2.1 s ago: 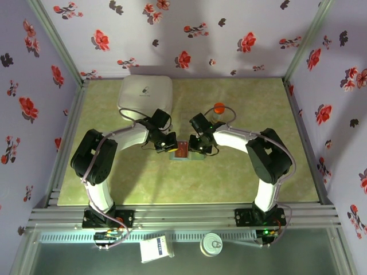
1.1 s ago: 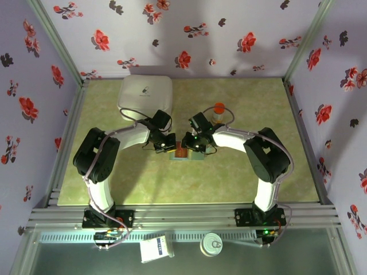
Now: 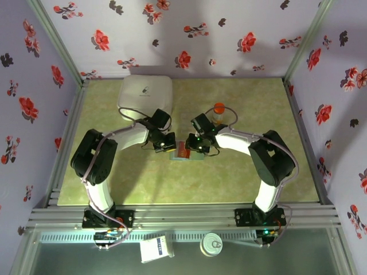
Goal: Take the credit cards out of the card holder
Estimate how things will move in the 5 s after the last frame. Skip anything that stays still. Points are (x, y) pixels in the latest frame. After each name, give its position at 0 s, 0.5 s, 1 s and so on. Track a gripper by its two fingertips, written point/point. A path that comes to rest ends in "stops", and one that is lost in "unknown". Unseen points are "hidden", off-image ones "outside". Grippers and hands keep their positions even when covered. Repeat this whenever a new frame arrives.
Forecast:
red credit card: (184, 150) (184, 150) (185, 150) (186, 150) (186, 150) (186, 150) (186, 150) (184, 149) (188, 149) (198, 150) (203, 143)
robot's right gripper: (188, 147)/(192, 148) (187, 147)/(191, 149) (187, 149)/(190, 150) (188, 148)/(192, 149) (191, 147)/(195, 148) (190, 148)/(194, 150) (190, 148)/(193, 149) (189, 148)/(189, 149) (193, 147)/(193, 147) (201, 147)/(201, 147) (207, 141)/(207, 141)

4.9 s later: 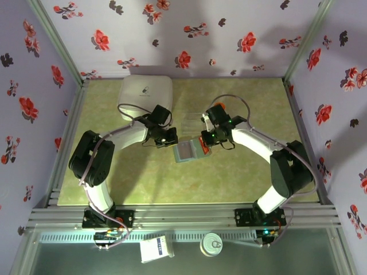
red credit card: (204, 145) (202, 136) (197, 130) (192, 126) (191, 121) (190, 122) (193, 121) (193, 119) (193, 123) (193, 129) (193, 128)
robot's left gripper: (176, 143)/(176, 143) (176, 140)/(176, 140) (175, 140)/(175, 140) (173, 140)/(173, 140) (170, 139)/(170, 139) stops
robot's right gripper: (206, 141)/(206, 141) (203, 134)/(203, 134) (198, 128)/(198, 127) (192, 122)/(192, 122) (191, 119)/(191, 119) (190, 119)/(190, 119) (193, 119)/(193, 119) (193, 116)/(193, 116) (193, 120)/(193, 120) (193, 126)/(193, 126) (190, 128)/(191, 124)

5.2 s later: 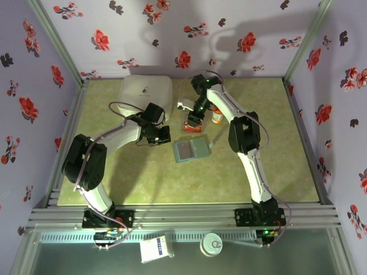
robot's left gripper: (169, 141)/(169, 141) (173, 144)/(173, 144) (175, 153)/(175, 153) (174, 154)/(174, 154) (171, 151)/(171, 151) (173, 151)/(173, 151) (173, 154)/(173, 154) (171, 153)/(171, 153) (171, 153)/(171, 153) (169, 153)/(169, 153) (174, 147)/(176, 146)
robot's right gripper: (189, 126)/(191, 121) (189, 119)/(193, 115) (188, 135)/(193, 132) (195, 138)/(200, 136) (190, 144)/(197, 144) (184, 147)/(192, 148) (184, 148)/(191, 149) (178, 146)/(184, 148) (179, 146)/(186, 148) (183, 147)/(190, 149) (183, 145)/(191, 149)

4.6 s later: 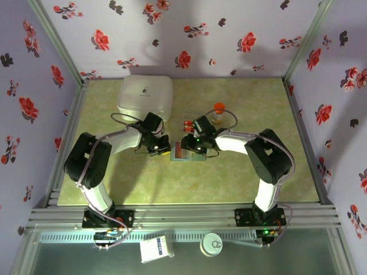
robot's left gripper: (169, 151)/(169, 151) (175, 147)/(177, 146) (177, 148)/(181, 146) (180, 148)/(184, 146) (182, 147)/(185, 145) (188, 144)/(191, 142) (197, 147)/(202, 145) (190, 144)/(195, 141) (173, 147)/(177, 144) (173, 150)/(177, 148) (174, 151)/(178, 149)
robot's right gripper: (183, 146)/(190, 149) (184, 145)/(191, 148) (187, 146)/(190, 148) (187, 146)/(190, 148) (187, 145)/(190, 147) (196, 140)/(201, 143) (206, 143)/(212, 146) (205, 143)/(210, 146) (192, 142)/(196, 144) (190, 144)/(193, 146) (187, 145)/(191, 147)

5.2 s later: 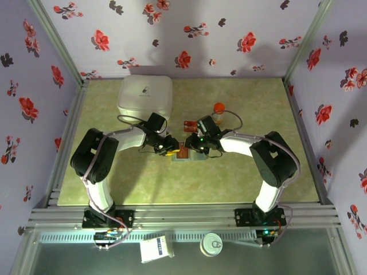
robot's left gripper: (175, 152)/(179, 150) (175, 148)/(179, 146) (173, 149)/(176, 148) (174, 150)/(177, 148) (174, 150)/(177, 149) (174, 150)/(176, 149) (174, 150)/(176, 149) (173, 151)/(175, 150) (177, 146)/(178, 146) (181, 147)/(181, 147) (180, 150)/(180, 150)

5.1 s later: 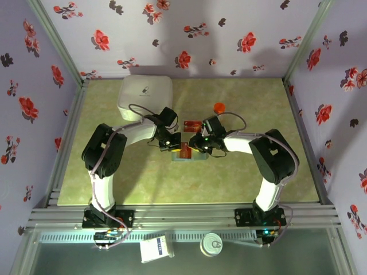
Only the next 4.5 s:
red credit card: (186, 151) (185, 151) (185, 150) (190, 150) (195, 146) (197, 137) (197, 127) (195, 121) stops
robot's left gripper: (179, 150)/(179, 150) (179, 150)/(179, 150) (179, 150)/(179, 150) (179, 150)/(179, 150) (179, 149)/(179, 149) (175, 147)/(175, 147) (169, 147)/(169, 147) stops
robot's right gripper: (189, 146)/(192, 147) (188, 146)/(190, 147) (189, 146)/(190, 146) (195, 144)/(195, 144) (198, 142)/(198, 142) (198, 134)/(199, 134) (194, 124)/(194, 124) (192, 118)/(192, 117) (189, 117)/(189, 117) (189, 122)/(190, 118)

